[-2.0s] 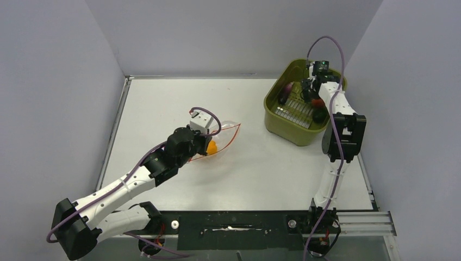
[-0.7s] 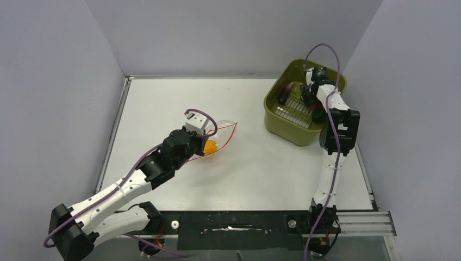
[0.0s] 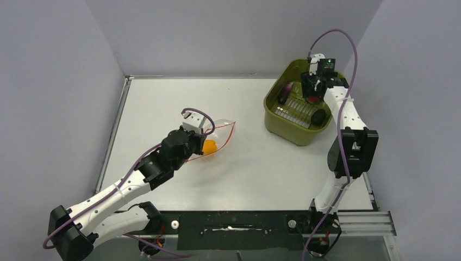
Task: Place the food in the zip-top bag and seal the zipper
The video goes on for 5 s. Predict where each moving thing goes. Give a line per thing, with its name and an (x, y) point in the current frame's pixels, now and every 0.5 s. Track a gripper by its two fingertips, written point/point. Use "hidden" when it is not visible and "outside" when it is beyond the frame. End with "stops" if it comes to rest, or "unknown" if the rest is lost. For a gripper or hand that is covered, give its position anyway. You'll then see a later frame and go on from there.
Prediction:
clear zip-top bag with red zipper: (211, 141) (214, 143) (219, 145) (219, 144) (217, 142) (216, 143) (215, 143) (215, 146) (214, 147) stops
orange toy food: (208, 147) (209, 148) (214, 150) (215, 151) (212, 150) (209, 149) (207, 149) (204, 152) (202, 153) stops
red peach: (313, 97) (299, 104) (286, 113) (273, 125) (260, 131) (245, 138) (232, 143) (229, 148) (221, 150) (217, 152) (216, 153)
robot's left gripper: (206, 135)/(206, 135) (209, 137)/(209, 137) (214, 136)/(214, 136) (213, 135)/(213, 135) (194, 109)/(194, 109) (211, 136)/(211, 136) (215, 136)/(215, 136) (217, 137)/(217, 137) (216, 136)/(216, 136) (215, 137)/(215, 137) (215, 143)/(215, 143)
robot's right gripper: (306, 93)/(318, 90) (292, 102)/(305, 99) (277, 110)/(289, 106) (261, 125)/(272, 120) (247, 129)/(256, 124) (234, 136)/(241, 131) (223, 143)/(232, 140) (221, 141)/(231, 139) (219, 144)/(233, 140) (223, 142)/(237, 135) (254, 116)/(271, 110)

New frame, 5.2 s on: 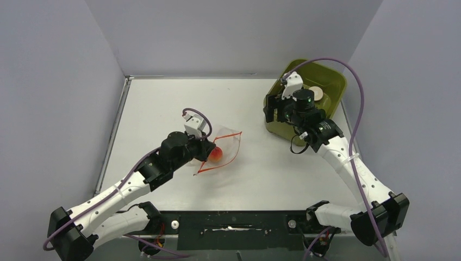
brown and white mushroom: (315, 93) hidden (315, 93) hidden hidden hidden hidden hidden hidden (305, 92) (292, 110)
robot's right gripper: (265, 108)/(283, 104) (290, 96)/(308, 95) (301, 89)/(321, 88) (304, 89)/(322, 87) (307, 91)/(325, 90) (307, 91)/(325, 90) (308, 91)/(323, 90) (308, 92)/(322, 92) (309, 90)/(325, 91) (299, 90)/(316, 92) (282, 107)/(299, 106)

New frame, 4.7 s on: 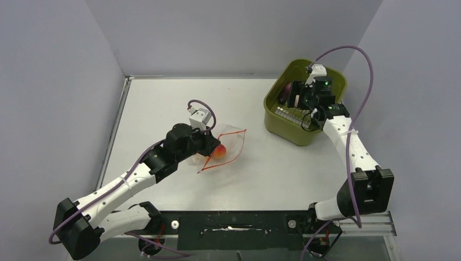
brown and white mushroom: (298, 100) (288, 115) (268, 132) (253, 140) (243, 145) (230, 151) (222, 154) (222, 155) (221, 158) stops
robot's right gripper: (290, 99)/(307, 99) (274, 111)/(289, 108) (251, 129)/(263, 124) (232, 140)/(244, 136) (228, 142)/(241, 139) (228, 141)/(243, 138) (229, 141)/(244, 134) (247, 115)/(264, 109) (272, 95)/(290, 94) (297, 85)/(308, 87) (293, 83)/(299, 87)

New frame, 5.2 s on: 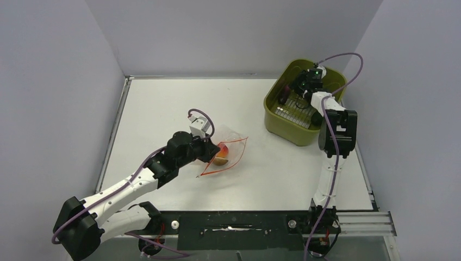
orange toy food: hidden hidden hidden hidden (208, 147) (207, 148) (207, 150) (210, 151) (212, 152) (219, 151) (213, 154)
red peach: (221, 151) (222, 151) (221, 151) (221, 151) (220, 150) (220, 150) (220, 150) (224, 151) (227, 150) (234, 150) (229, 151)
brown and white mushroom: (220, 161) (221, 161) (220, 161) (220, 161) (219, 160) (218, 158) (218, 157) (223, 157) (226, 156) stops
purple eggplant: (286, 92) (286, 92) (286, 92) (287, 93) (290, 96) (297, 95) (305, 89) (286, 97) (252, 115) (234, 128) (232, 137)
robot's left gripper: (220, 148)/(220, 148) (221, 148)/(221, 148) (220, 149)/(220, 149) (220, 149)/(220, 149) (218, 148)/(218, 148) (216, 145)/(216, 145) (216, 140)/(216, 140) (217, 136)/(217, 136) (219, 133)/(219, 133) stops
robot's right gripper: (290, 85)/(296, 89) (287, 85)/(292, 90) (288, 87)/(291, 92) (286, 86)/(289, 90) (288, 89)/(291, 92) (297, 86)/(300, 89) (304, 83)/(308, 85) (283, 90)/(289, 89) (248, 109)/(253, 107) (230, 125)/(234, 121) (228, 138)/(232, 133)

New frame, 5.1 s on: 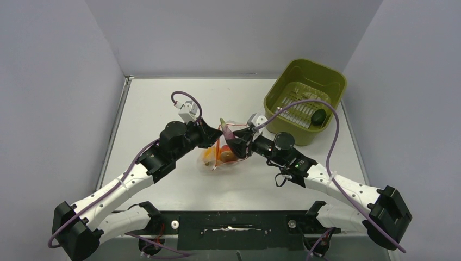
clear zip-top bag with red zipper: (224, 147) (227, 148) (228, 150) (229, 150) (226, 152) (223, 151) (219, 149) (218, 146) (216, 143) (214, 141) (213, 140)
orange toy food: (212, 154) (218, 152) (219, 157) (221, 159) (215, 161) (211, 159) (209, 157) (209, 154) (208, 152) (206, 149) (206, 146)
red peach: (228, 151) (232, 153) (232, 155) hidden hidden (227, 152) (225, 151) (224, 148) (222, 146) (221, 144) (220, 142)
brown and white mushroom: (228, 156) (233, 157) (233, 159) hidden hidden (225, 157) (224, 156) (223, 155) (221, 153) (220, 149) (220, 146)
purple eggplant: (232, 139) (232, 146) (230, 151) (230, 153) (227, 155) (226, 151) (224, 149) (222, 147) (219, 145) (215, 147) (212, 149)
robot's left gripper: (222, 132)/(222, 132) (223, 136)/(223, 136) (224, 138)/(224, 138) (224, 138)/(224, 138) (224, 138)/(224, 138) (221, 138)/(221, 138) (218, 138)/(218, 138) (218, 145)/(218, 145) (209, 126)/(209, 126) (204, 128)/(204, 128) (202, 125)/(202, 125)
robot's right gripper: (228, 140)/(231, 134) (230, 151)/(232, 144) (233, 153)/(233, 146) (236, 150)/(236, 144) (237, 151)/(237, 138) (234, 151)/(237, 134) (233, 129)/(244, 117) (264, 109)/(279, 108) (273, 94)/(286, 96) (270, 87)/(283, 93) (290, 84)/(302, 92)

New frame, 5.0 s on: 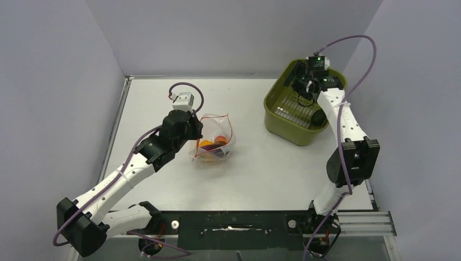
orange toy food: (206, 146) (206, 146) (206, 146) (205, 146) (205, 146) (205, 146) (205, 146) (205, 142) (206, 140) (207, 138) (207, 136)
red peach: (220, 142) (220, 142) (220, 142) (220, 143) (220, 143) (220, 143) (219, 143) (219, 139) (219, 136) (219, 134) (219, 131)
brown and white mushroom: (220, 146) (220, 146) (220, 146) (220, 146) (219, 146) (219, 146) (219, 146) (219, 143) (219, 140) (219, 137) (219, 135)
purple eggplant: (212, 149) (211, 149) (211, 149) (210, 149) (210, 149) (210, 149) (210, 148) (210, 144) (210, 142) (211, 140) (212, 138)
dark green avocado: (318, 117) (318, 117) (318, 117) (316, 115) (315, 111) (316, 105) (315, 95) (292, 89) (268, 96) (243, 102) (220, 111)
robot's left gripper: (202, 125)/(202, 125) (205, 126)/(205, 126) (203, 126)/(203, 126) (202, 126)/(202, 126) (201, 126)/(201, 126) (201, 127)/(201, 127) (202, 124)/(202, 124) (204, 117)/(204, 117) (202, 110)/(202, 110) (206, 113)/(206, 113) (207, 112)/(207, 112)
robot's right gripper: (285, 84)/(298, 92) (307, 95)/(320, 104) (309, 107)/(323, 114) (310, 112)/(321, 118) (311, 112)/(320, 116) (312, 101)/(321, 105) (312, 90)/(322, 95) (286, 86)/(296, 91) (262, 87)/(271, 92) (235, 97)/(244, 102) (217, 112)/(226, 112)

